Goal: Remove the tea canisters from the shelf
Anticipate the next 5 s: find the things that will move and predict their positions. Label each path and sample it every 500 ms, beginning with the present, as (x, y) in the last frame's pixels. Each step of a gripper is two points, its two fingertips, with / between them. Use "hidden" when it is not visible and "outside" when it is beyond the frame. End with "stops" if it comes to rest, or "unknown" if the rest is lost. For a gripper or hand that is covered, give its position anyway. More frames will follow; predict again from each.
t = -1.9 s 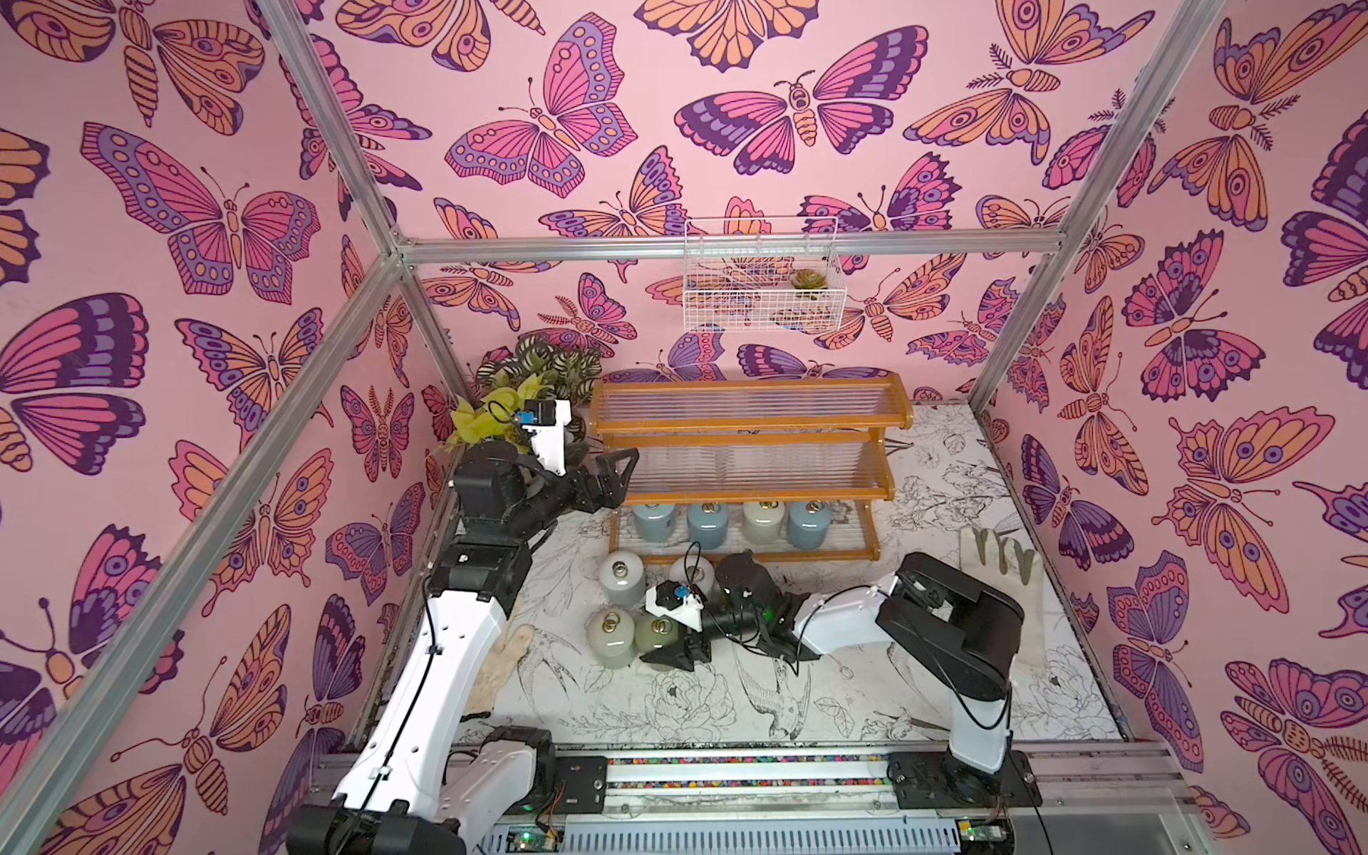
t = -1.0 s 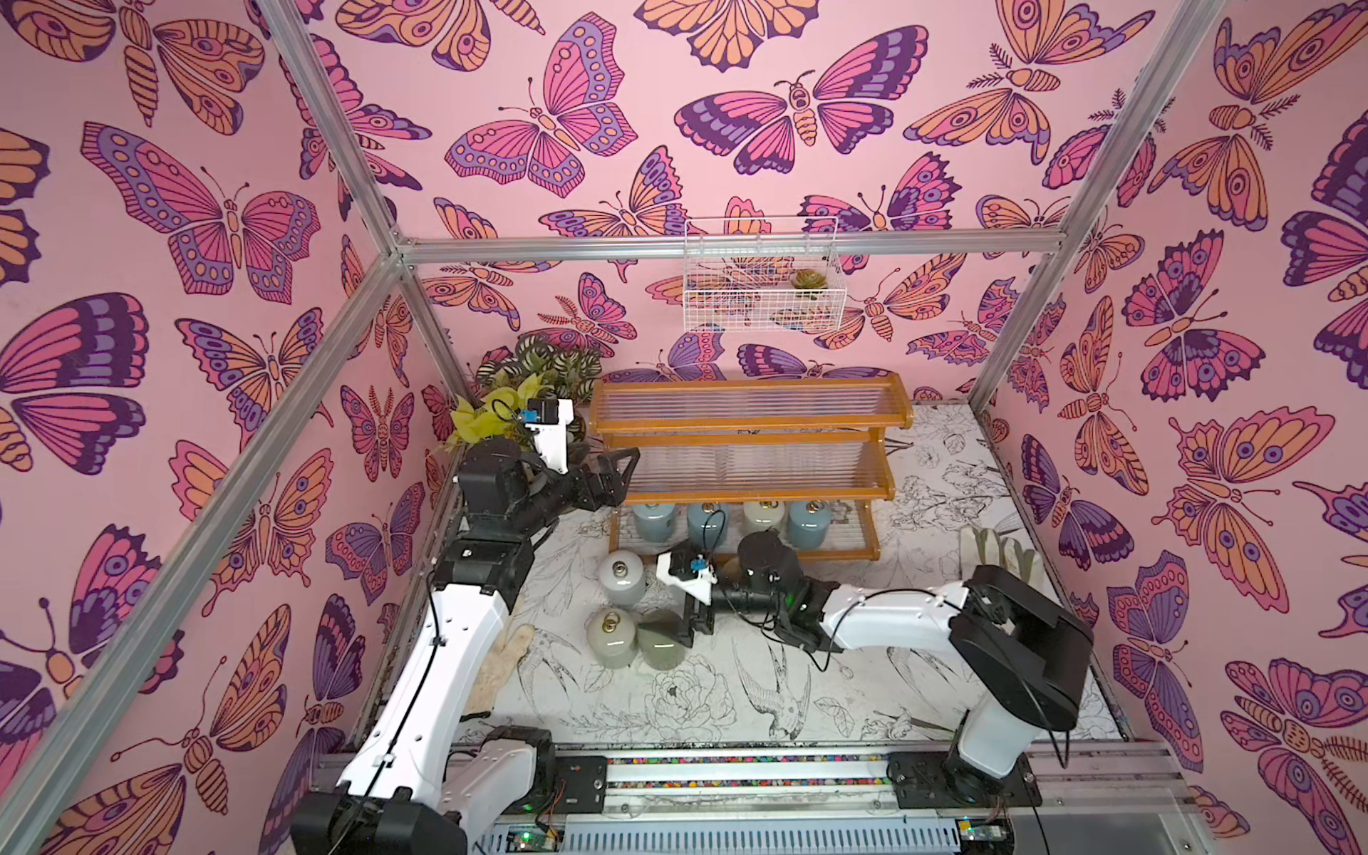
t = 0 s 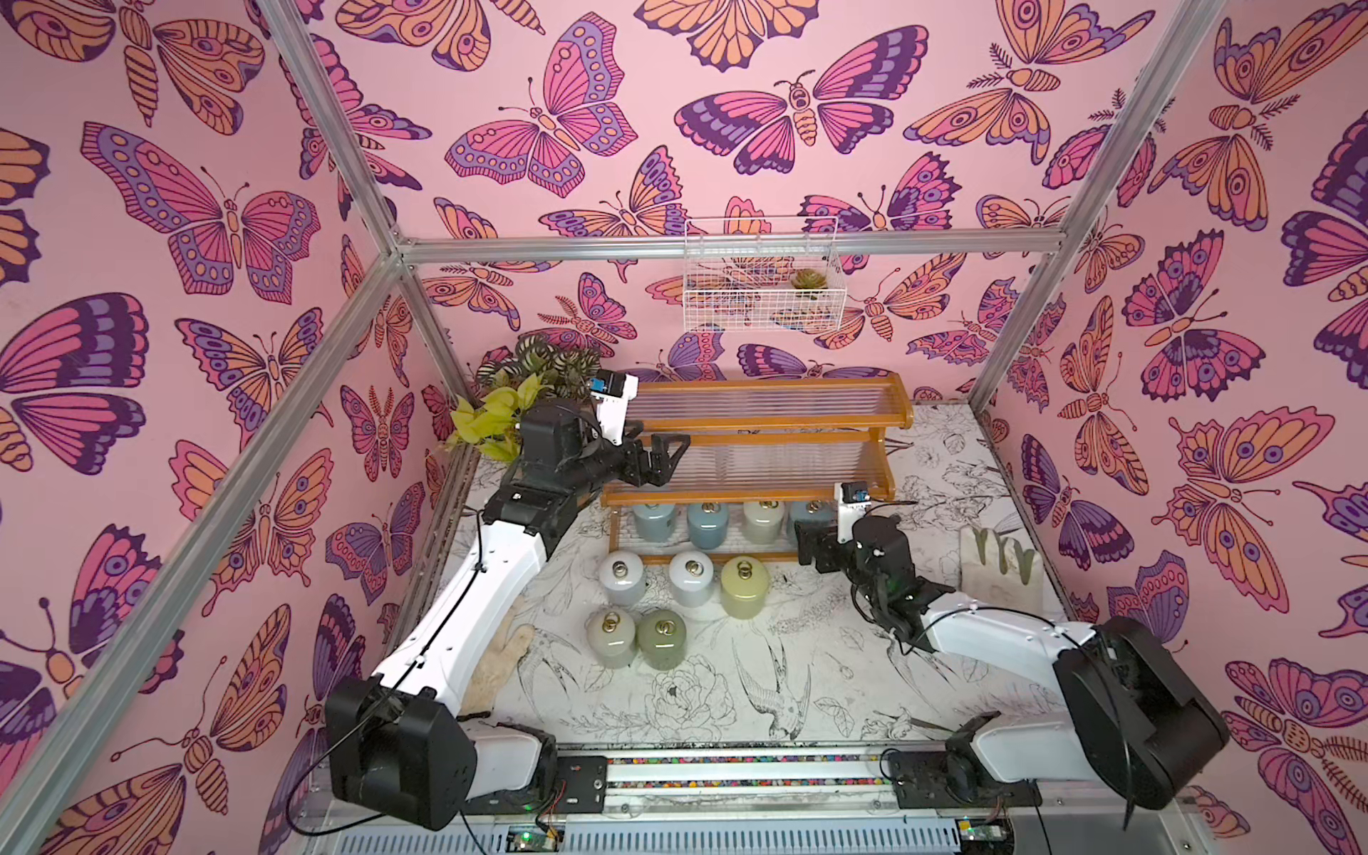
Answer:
blue tea canister: (808, 522) (808, 522) (804, 522) (802, 522) (806, 526) (810, 541) (782, 611) (745, 621) (718, 626) stops
robot's right gripper: (796, 525)/(845, 519) (792, 527)/(841, 521) (784, 522)/(831, 517) (785, 516)/(827, 512) (787, 520)/(826, 513) (789, 540)/(827, 527) (763, 625)/(793, 595) (734, 646)/(755, 608) (701, 653)/(719, 602) (704, 586)/(734, 538) (779, 544)/(827, 529)

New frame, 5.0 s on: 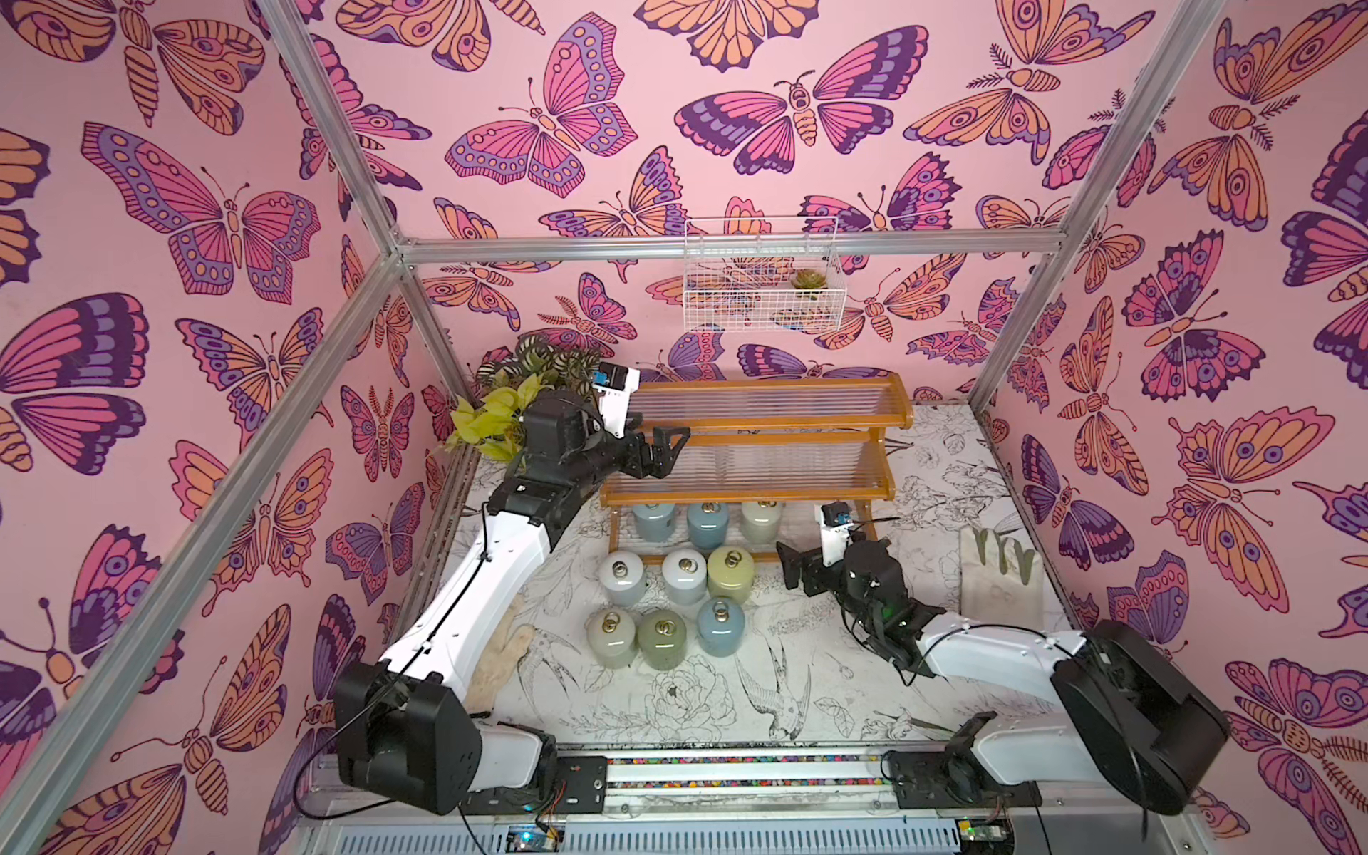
cream tea canister: (761, 519) (761, 519) (761, 519) (759, 518) (762, 521) (765, 523) (778, 536) (775, 589) (765, 603) stops
robot's right gripper: (778, 545)/(826, 530) (753, 532)/(799, 516) (739, 513)/(783, 498) (734, 509)/(776, 496) (737, 507)/(773, 496) (742, 514)/(778, 500) (758, 526)/(793, 508) (750, 591)/(782, 566) (741, 609)/(772, 579) (740, 596)/(779, 562) (719, 539)/(762, 506)

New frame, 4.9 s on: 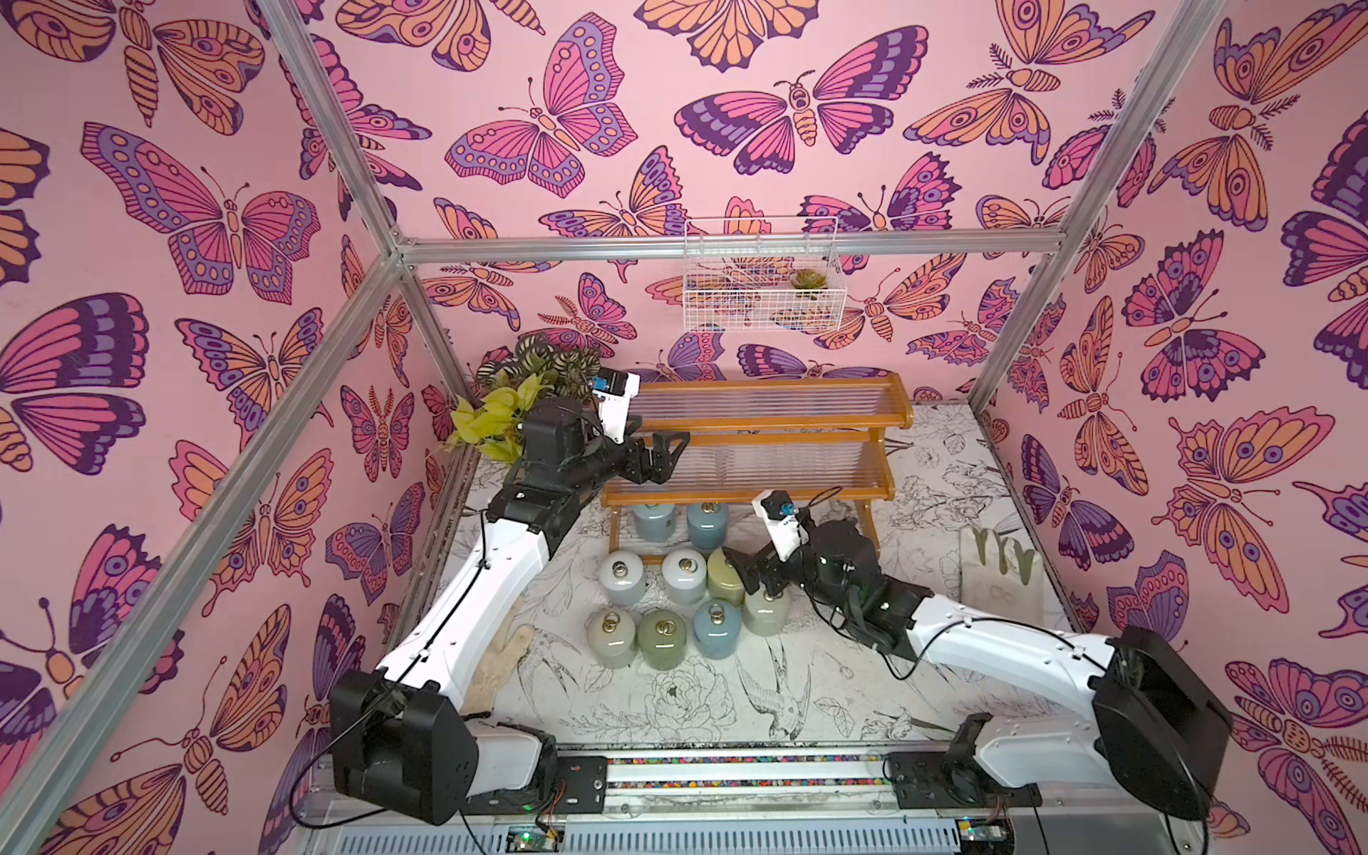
blue tea canister: (708, 522) (708, 522) (710, 517) (710, 515) (711, 506) (714, 504) (721, 506) (752, 513) (787, 528) (798, 549) (804, 560)
robot's right gripper: (724, 549)/(766, 514) (702, 527)/(743, 497) (698, 529)/(736, 503) (696, 531)/(735, 508) (686, 508)/(726, 488) (692, 502)/(725, 486) (694, 500)/(728, 484) (733, 501)/(769, 487) (764, 518)/(803, 504) (782, 546)/(822, 535) (785, 554)/(825, 547)

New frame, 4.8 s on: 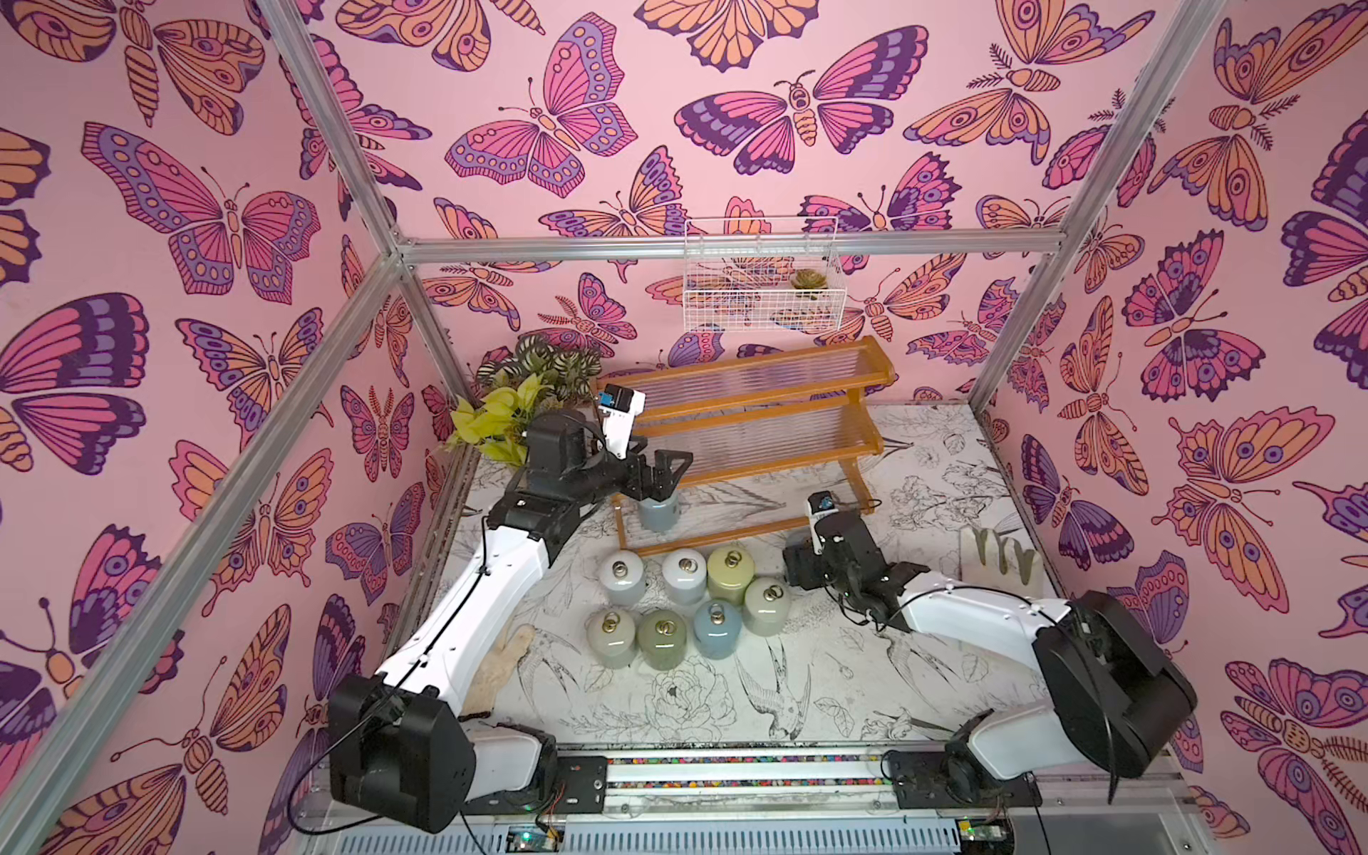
pale blue tea canister: (658, 509) (658, 509) (658, 509) (658, 509) (658, 509) (658, 508) (655, 505) (658, 501) (679, 503) (718, 502) (774, 499)
robot's right gripper: (785, 553)/(825, 545) (781, 555)/(830, 547) (770, 523)/(819, 510) (687, 531)/(723, 501) (650, 526)/(681, 494) (645, 521)/(678, 491) (635, 506)/(670, 478) (630, 492)/(669, 469) (639, 489)/(672, 471) (706, 486)/(742, 472) (755, 486)/(794, 476)

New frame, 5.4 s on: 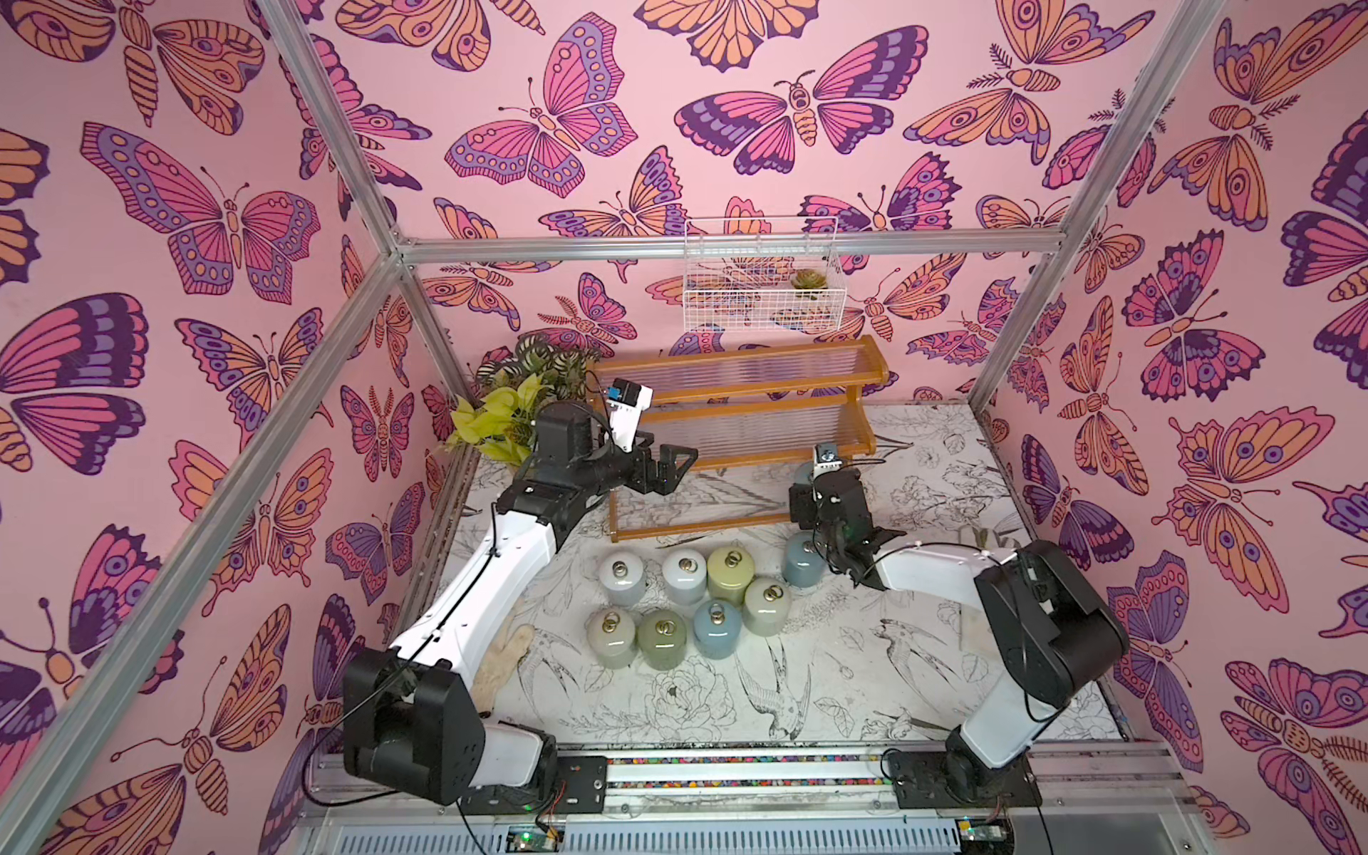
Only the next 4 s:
pale blue tea canister: (810, 502) (837, 520) (849, 533) stops
robot's left gripper: (655, 438)/(697, 454) (658, 432)/(700, 447) (662, 430)/(703, 445) (662, 430)/(703, 445) (660, 430)/(701, 443) (601, 426)/(656, 426) (534, 474)/(598, 465) (484, 513)/(545, 488) (498, 553)/(553, 535)
robot's right gripper: (795, 486)/(837, 481) (825, 501)/(868, 503) (834, 525)/(877, 532) (836, 527)/(879, 537) (839, 520)/(894, 532) (919, 492)/(976, 511) (893, 520)/(948, 526) stops

